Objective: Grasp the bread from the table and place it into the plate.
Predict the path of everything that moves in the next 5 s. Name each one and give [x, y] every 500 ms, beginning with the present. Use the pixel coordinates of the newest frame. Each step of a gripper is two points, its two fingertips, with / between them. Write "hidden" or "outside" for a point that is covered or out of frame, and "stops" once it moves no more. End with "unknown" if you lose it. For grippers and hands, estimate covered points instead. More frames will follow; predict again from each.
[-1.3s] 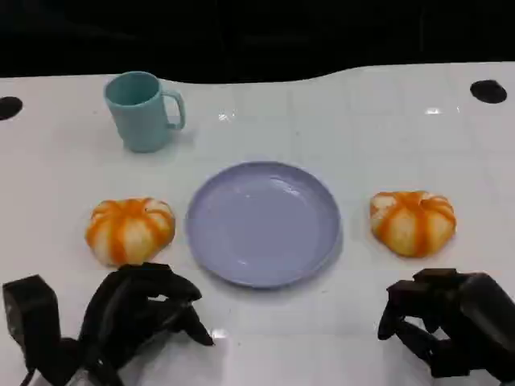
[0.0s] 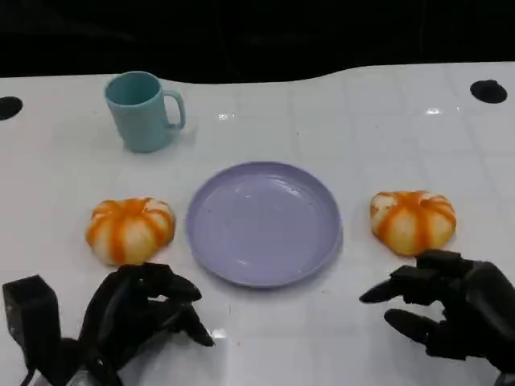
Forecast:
orange striped bread roll: [413, 224] [413, 224] [413, 224] [413, 224] [413, 224] [413, 220] [418, 220] [385, 184] [342, 189] [298, 208] [277, 223]
left black gripper: [212, 344]/[200, 296] [213, 343]/[201, 295] [213, 342]/[201, 294] [214, 341]/[202, 294] [215, 341]/[202, 294] [216, 341]/[203, 294] [216, 340]/[203, 293] [216, 340]/[204, 293] [218, 342]/[207, 294] [220, 344]/[209, 296] [220, 344]/[210, 297]
right black gripper: [386, 315]/[361, 299] [397, 300]/[373, 235] [409, 280]/[386, 191] [415, 266]/[389, 180] [410, 266]/[382, 188] [404, 256]/[379, 196] [404, 255]/[384, 211] [368, 219]/[357, 181] [328, 225]/[315, 189] [290, 244]/[272, 210] [280, 241]/[256, 187]

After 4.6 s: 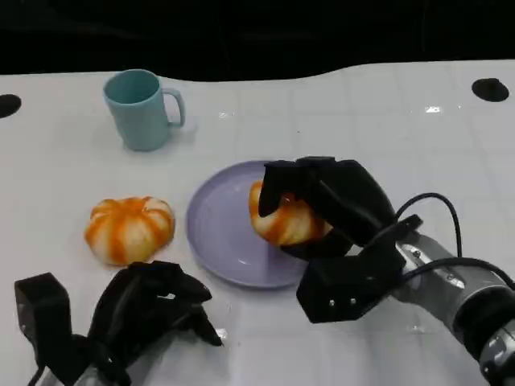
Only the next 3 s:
orange striped bread roll: [290, 211] [274, 226] [266, 242] stops
right black gripper: [282, 248]/[263, 214] [280, 240]/[254, 180] [282, 242]/[253, 165] [312, 261]/[285, 172] [347, 297]/[336, 248] [375, 324]/[369, 310] [385, 331]/[371, 335]

